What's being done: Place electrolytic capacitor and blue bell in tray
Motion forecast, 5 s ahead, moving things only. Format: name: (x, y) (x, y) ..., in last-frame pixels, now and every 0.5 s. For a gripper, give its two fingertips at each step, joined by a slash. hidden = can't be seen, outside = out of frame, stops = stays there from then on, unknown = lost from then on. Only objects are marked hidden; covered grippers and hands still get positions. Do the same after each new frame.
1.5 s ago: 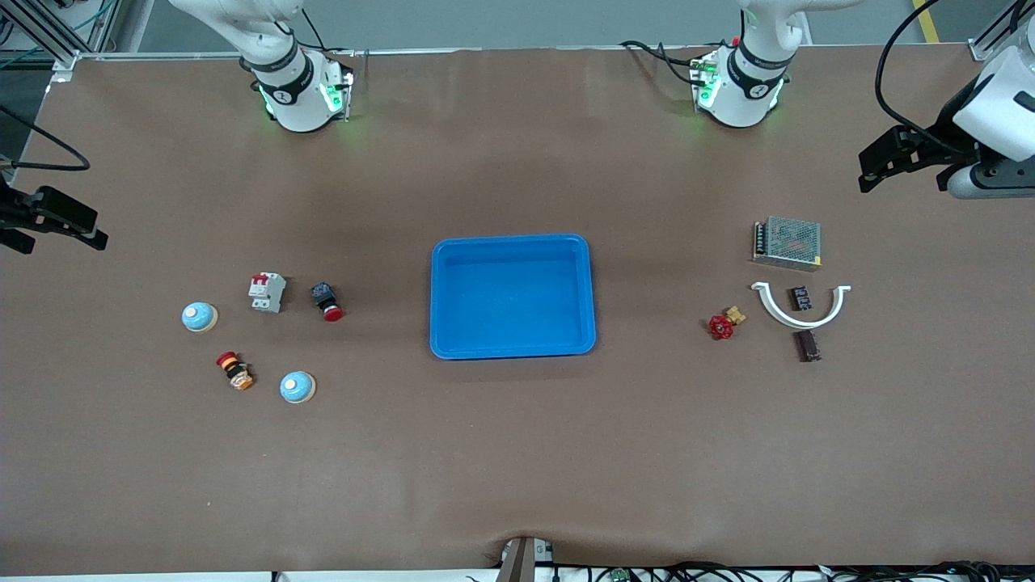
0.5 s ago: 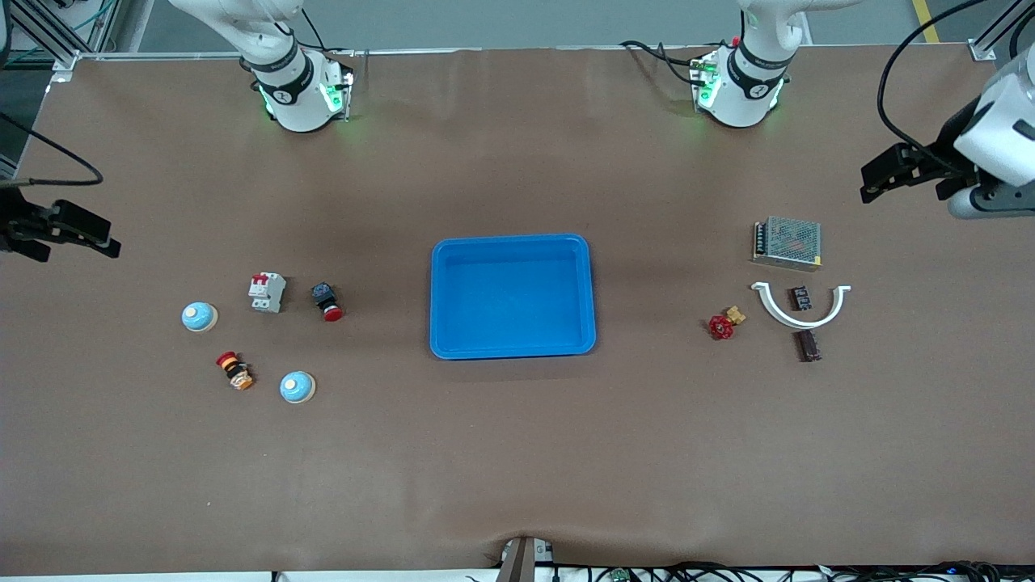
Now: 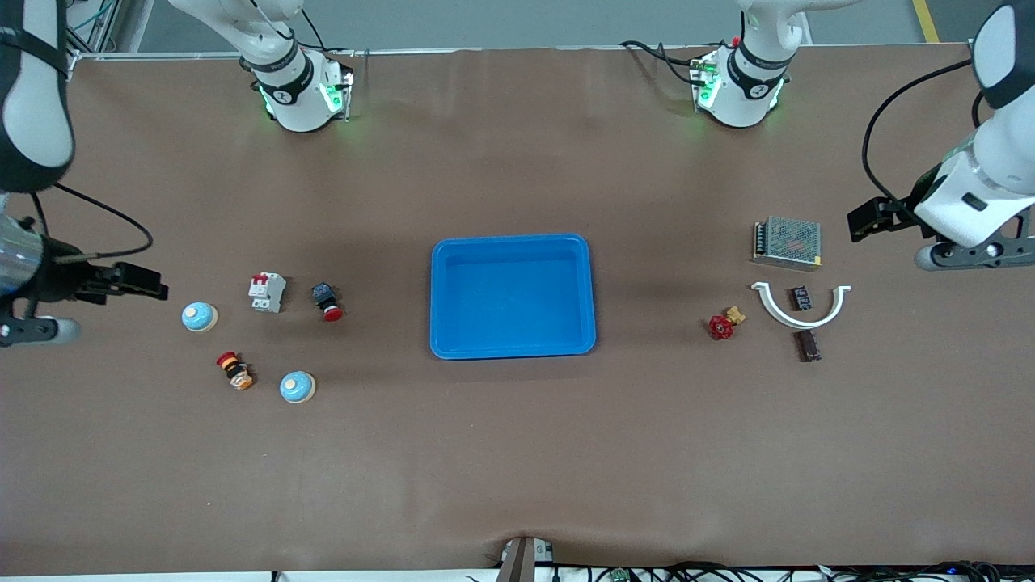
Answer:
robot's left gripper: (856, 236)/(920, 232) (845, 260)/(902, 255) (839, 272)/(891, 267) (823, 280)/(871, 275) (814, 285)/(858, 280) (799, 287)/(841, 282) (789, 290)/(829, 285) (796, 289)/(834, 284) (793, 287)/(827, 283) stops
robot's right gripper: (109, 299)/(165, 294) (189, 359)/(237, 354) (228, 378)/(275, 370) (251, 383)/(296, 375) (268, 382)/(310, 372) (271, 383)/(314, 373) (277, 389)/(318, 377) (274, 390)/(316, 377) stops

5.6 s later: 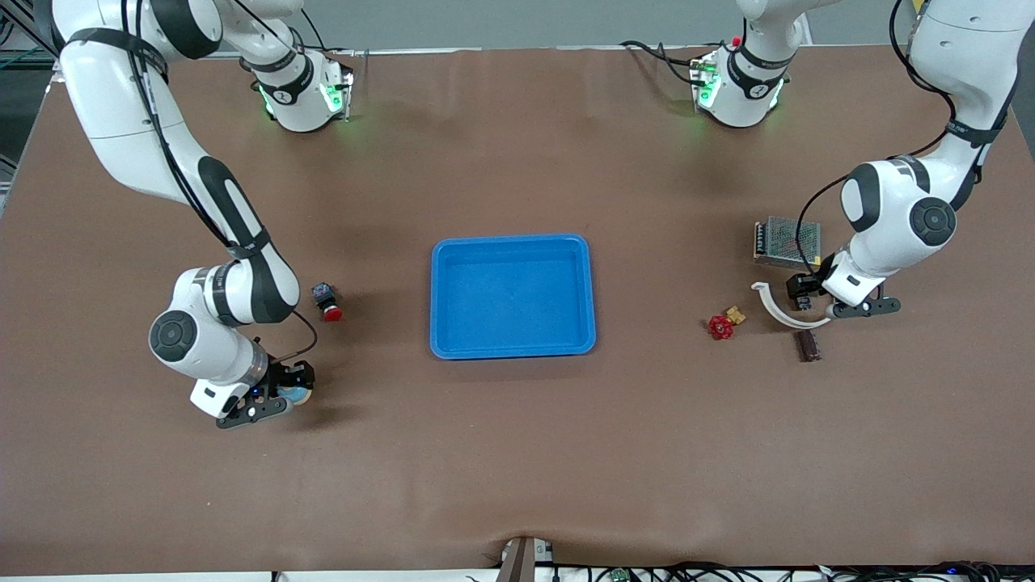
light blue bell: (294, 388) (300, 386) (345, 369) (431, 325) hidden hidden hidden hidden hidden hidden hidden
short black electrolytic capacitor: (800, 297) (805, 297) (806, 299) (785, 299) (742, 297) (688, 294) (633, 290) (582, 286) (564, 285) stops
robot's left gripper: (792, 295)/(819, 292) (797, 297)/(811, 296) (799, 303)/(814, 302) (782, 302)/(796, 300) (736, 302)/(750, 297) (675, 299)/(687, 291) (611, 295)/(621, 285) (577, 286)/(586, 274) (558, 283)/(563, 270) stops
robot's right gripper: (279, 394)/(308, 386) (284, 390)/(314, 382) (328, 370)/(359, 368) (423, 321)/(454, 325) (457, 292)/(488, 297) (460, 275)/(491, 279) (467, 269)/(496, 272) (466, 267)/(494, 270) (472, 267)/(500, 269) stops

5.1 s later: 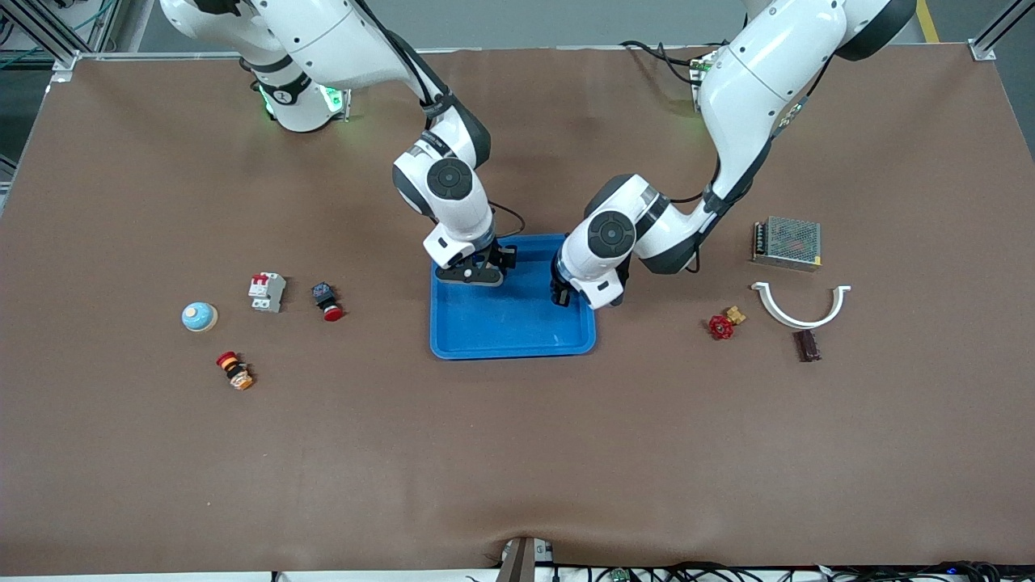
robot's left gripper: (554, 291)/(558, 272) (553, 312)/(560, 272) (593, 342)/(600, 299) (674, 361)/(684, 317) (733, 356)/(755, 317) (783, 353)/(815, 321) (799, 350)/(828, 328) (797, 349)/(821, 332) (799, 349)/(822, 334) (801, 347)/(812, 339) (805, 357)/(816, 349)
robot's right gripper: (476, 269)/(504, 270) (470, 267)/(510, 270) (447, 251)/(491, 250) (361, 260)/(409, 251) (253, 281)/(302, 261) (175, 308)/(222, 281) (148, 343)/(191, 313) (141, 351)/(179, 320) (155, 345)/(190, 315) (167, 333)/(199, 304) (175, 328)/(206, 299)

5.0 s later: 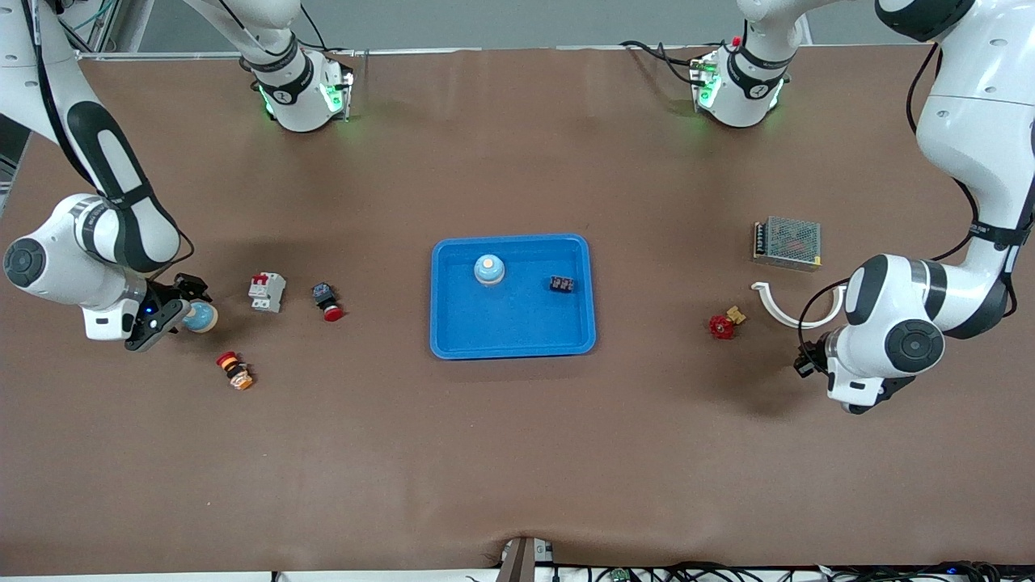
light blue bell: (199, 317) (199, 317) (199, 317) (199, 317) (202, 317) (196, 326) (216, 331) (245, 335) (333, 322) (429, 307) (468, 308)
long dark brown electrolytic capacitor: (809, 357) (768, 356) (727, 354) (667, 342) (619, 337) (582, 332) (569, 331) stops
robot's left gripper: (805, 357)/(816, 349) (776, 361)/(786, 352) (729, 353)/(738, 342) (663, 335)/(671, 322) (613, 329)/(619, 317) (574, 330)/(578, 317) (553, 330)/(556, 317) (554, 332)/(557, 319) (555, 336)/(560, 316) (556, 353)/(565, 313) (576, 370)/(587, 327)
robot's right gripper: (175, 328)/(206, 299) (177, 327)/(209, 299) (178, 327)/(209, 299) (181, 326)/(208, 301) (186, 324)/(206, 305) (181, 333)/(203, 313) (164, 350)/(189, 327) (225, 339)/(255, 322) (314, 321)/(346, 316) (412, 299)/(445, 299) (451, 304)/(481, 305)

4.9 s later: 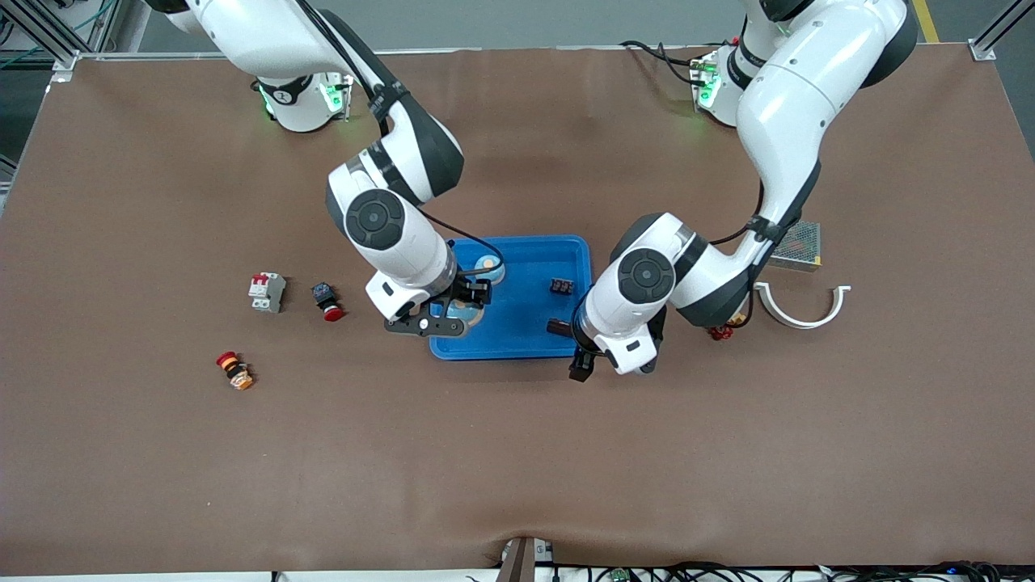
robot's left gripper: (574, 369)/(585, 325) (602, 375)/(627, 334) (685, 367)/(723, 332) (759, 344)/(809, 316) (808, 310)/(868, 291) (860, 250)/(926, 238) (876, 200)/(947, 195) (874, 171)/(946, 168) (872, 172)/(943, 171) stops
robot's right gripper: (449, 301)/(480, 303) (459, 301)/(489, 300) (464, 300)/(493, 298) (470, 302)/(498, 300) (471, 304)/(498, 301) (465, 304)/(502, 301) (457, 299)/(500, 296) (440, 270)/(487, 267) (385, 216)/(440, 215) (301, 178)/(362, 175) (188, 175)/(254, 174)

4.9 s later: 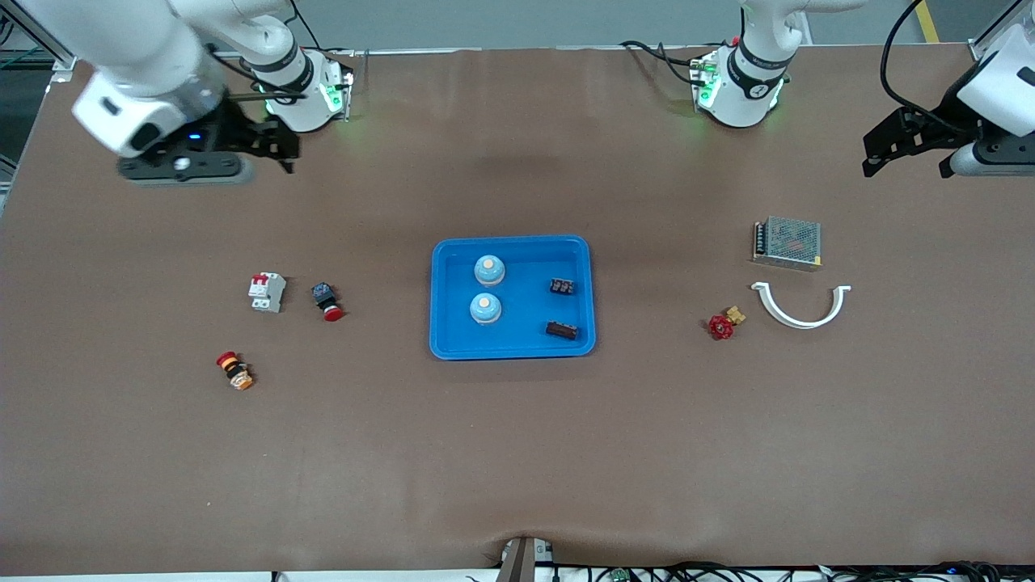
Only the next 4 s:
robot's left gripper: (867, 173)/(937, 173) (869, 173)/(939, 172) (873, 173)/(942, 172) (873, 173)/(943, 171) (871, 167)/(940, 165) (870, 165)/(939, 163) (873, 165)/(942, 163) (883, 166)/(953, 163) (886, 167)/(956, 164)
robot's right gripper: (221, 170)/(286, 168) (127, 194)/(193, 193) (56, 210)/(126, 210) (25, 244)/(97, 246) stops

